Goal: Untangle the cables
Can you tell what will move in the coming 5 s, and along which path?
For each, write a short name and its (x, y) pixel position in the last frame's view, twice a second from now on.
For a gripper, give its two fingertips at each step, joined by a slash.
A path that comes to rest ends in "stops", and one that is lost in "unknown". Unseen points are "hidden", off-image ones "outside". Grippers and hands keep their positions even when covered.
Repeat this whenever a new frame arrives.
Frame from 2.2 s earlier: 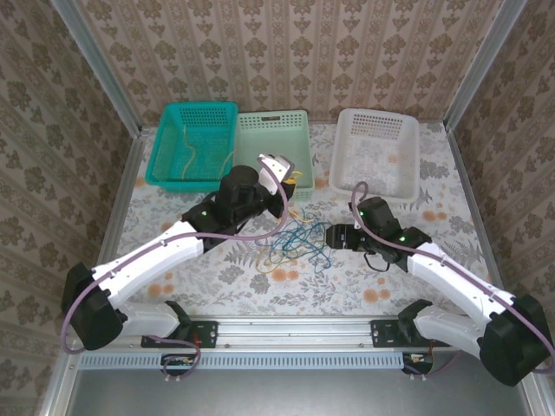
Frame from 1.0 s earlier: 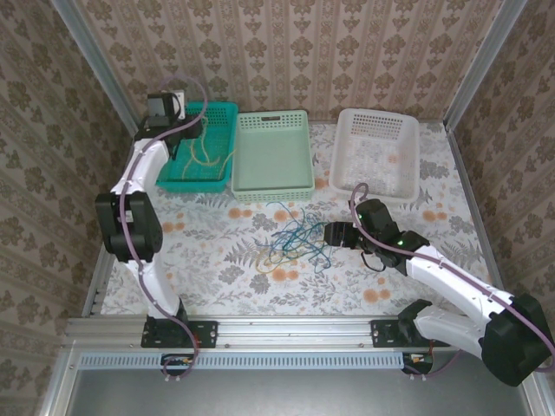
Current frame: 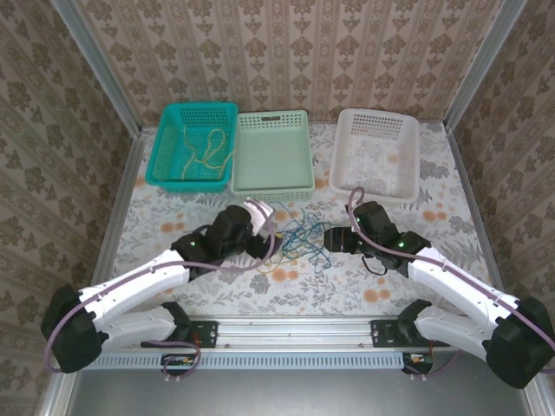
yellow cable: (281, 257) (281, 257) (281, 257) (281, 257) (281, 255) (285, 237) (288, 231) (290, 231) (293, 231) (295, 231) (281, 224)
blue cable: (311, 245) (311, 245) (311, 245) (311, 245) (311, 245) (311, 231) stops
robot's left gripper: (255, 218)/(277, 234) (260, 245)/(278, 263) (263, 247)/(279, 262) (265, 250)/(279, 263) (272, 255)/(273, 256) (275, 240)/(275, 240) (281, 235)/(281, 235) (280, 235)/(280, 236) (277, 236)/(277, 236) (282, 236)/(283, 236) (270, 227)/(270, 227)
robot's right gripper: (327, 237)/(348, 237) (327, 238)/(348, 237) (327, 237)/(349, 237) (328, 237)/(350, 236) (330, 236)/(352, 235) (330, 237)/(351, 236) (319, 238)/(340, 237) (315, 238)/(337, 237) (312, 238)/(334, 238) (302, 238)/(320, 239) (319, 233)/(319, 233)

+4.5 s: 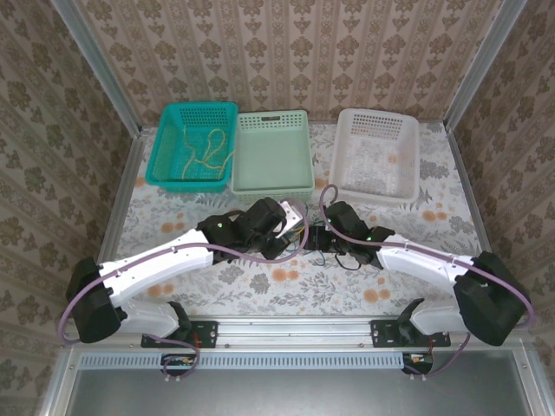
yellow cable: (295, 231) (281, 224) (266, 218) (253, 211) (266, 206) (274, 202) (280, 198) (279, 197) (278, 195) stops
blue cable: (312, 229) (314, 227) (316, 226) (324, 234) (319, 239) (319, 240) (321, 242) stops
robot's left gripper: (282, 236)/(283, 236) (269, 227)/(269, 227) (254, 225)/(255, 225) (234, 219)/(235, 219) (251, 214)/(251, 214) (264, 216)/(264, 216) (269, 211)/(269, 211) (270, 210)/(270, 210) (266, 208)/(266, 208) stops
robot's right gripper: (302, 238)/(319, 239) (319, 233)/(320, 233) (342, 224)/(343, 224) (355, 231)/(355, 231) (334, 239)/(347, 240) (329, 234)/(352, 236) (322, 228)/(338, 229) (328, 236)/(354, 237) (315, 253)/(344, 250) (323, 263)/(353, 257) (333, 265)/(357, 258)

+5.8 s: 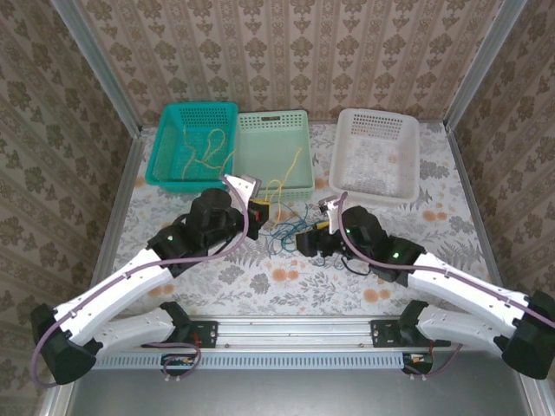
yellow cable: (278, 188) (277, 187) (277, 186) (276, 194) (288, 221) (286, 220) (293, 225) (300, 231) (304, 227) (303, 219) (315, 223)
blue cable: (317, 246) (317, 246) (317, 246) (317, 246) (318, 246) (318, 246) (324, 246) (330, 245) stops
robot's left gripper: (268, 204)/(268, 204) (270, 204)/(270, 204) (270, 202)/(270, 202) (254, 208)/(254, 208) (251, 225)/(251, 225) (250, 222)/(250, 222) (253, 229)/(254, 229) (274, 235)/(274, 235) (282, 233)/(282, 233) (278, 220)/(278, 220) (290, 226)/(290, 226)
robot's right gripper: (296, 236)/(314, 229) (273, 228)/(289, 220) (275, 222)/(280, 220) (303, 226)/(303, 226) (329, 238)/(329, 237) (317, 246)/(326, 241) (322, 226)/(342, 221) (307, 209)/(322, 208) (299, 209)/(311, 208) (301, 212)/(313, 212) (300, 207)/(311, 208)

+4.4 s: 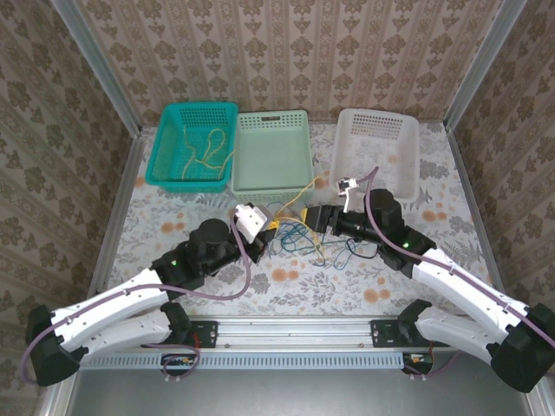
yellow cable: (301, 218) (313, 223) (322, 224) (330, 226) (334, 232) (337, 237) (338, 240) (330, 227) (329, 217) (335, 214) (338, 213)
robot's left gripper: (277, 221)/(277, 221) (289, 225)/(289, 225) (301, 227)/(301, 227) (304, 233)/(305, 233) (301, 242)/(305, 250) (283, 224)/(302, 244) (306, 229)/(319, 235) (320, 230)/(329, 233) (327, 236)/(330, 236) (324, 237)/(324, 237) (308, 251)/(308, 252)
robot's right gripper: (302, 213)/(314, 212) (300, 208)/(312, 208) (299, 204)/(307, 205) (312, 201)/(312, 201) (329, 197)/(330, 197) (332, 202)/(333, 202) (336, 190)/(337, 190) (338, 178)/(339, 178) (346, 171)/(347, 171) (373, 167)/(374, 167) (368, 176)/(369, 176)

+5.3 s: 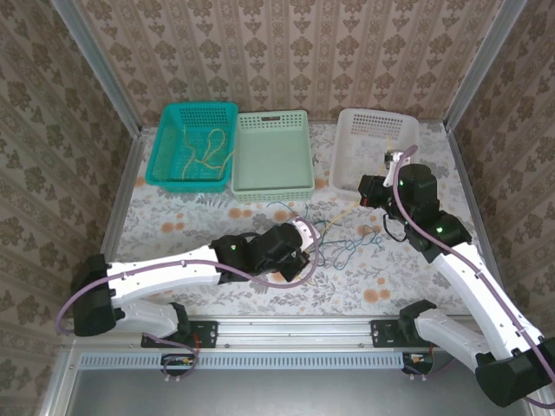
yellow cable: (338, 215) (324, 217) (257, 161) (209, 135) (194, 134) (193, 139) (194, 144) (194, 146) (194, 149) stops
robot's left gripper: (304, 253)/(304, 253) (292, 246)/(292, 246) (236, 188)/(236, 188) (178, 155)/(178, 155) (174, 148)/(174, 148) (175, 148)/(175, 148) (176, 156)/(179, 155) (171, 157)/(199, 147) (210, 184)/(241, 188) (241, 216)/(269, 229) (236, 221)/(266, 231)
robot's right gripper: (363, 178)/(364, 178) (359, 175)/(366, 177) (351, 171)/(377, 175) (354, 184)/(381, 190) (354, 186)/(381, 192) (356, 196)/(380, 201) (356, 199)/(380, 205) (351, 203)/(374, 206) (330, 218)/(352, 217) (314, 227)/(332, 229) (297, 238)/(311, 240)

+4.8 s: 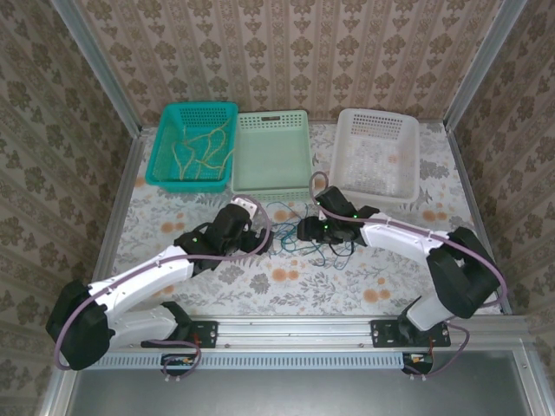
blue cable: (284, 231) (284, 231) (285, 231) (285, 232) (287, 241) (288, 243) (280, 240) (272, 237) (258, 241) (250, 243) (250, 241)
green cable: (306, 236) (306, 236) (304, 233) (299, 227) (304, 233) (310, 238) (320, 238) (330, 238) (331, 249) (331, 257) (329, 259)
robot's left gripper: (238, 221)/(267, 232) (231, 224)/(261, 234) (229, 223)/(259, 232) (232, 225)/(262, 234) (256, 229)/(279, 239) (276, 229)/(295, 237) (287, 230)/(287, 231) (266, 226)/(266, 226) (234, 217)/(234, 217) (231, 222)/(232, 222) (235, 214)/(235, 214)
robot's right gripper: (300, 233)/(316, 235) (295, 235)/(308, 237) (303, 232)/(303, 233) (303, 219)/(304, 219) (306, 225)/(306, 225) (307, 221)/(308, 221) (317, 212)/(318, 212) (337, 209)/(337, 209) (352, 230)/(352, 230) (349, 241)/(352, 241) (333, 244)/(356, 243)

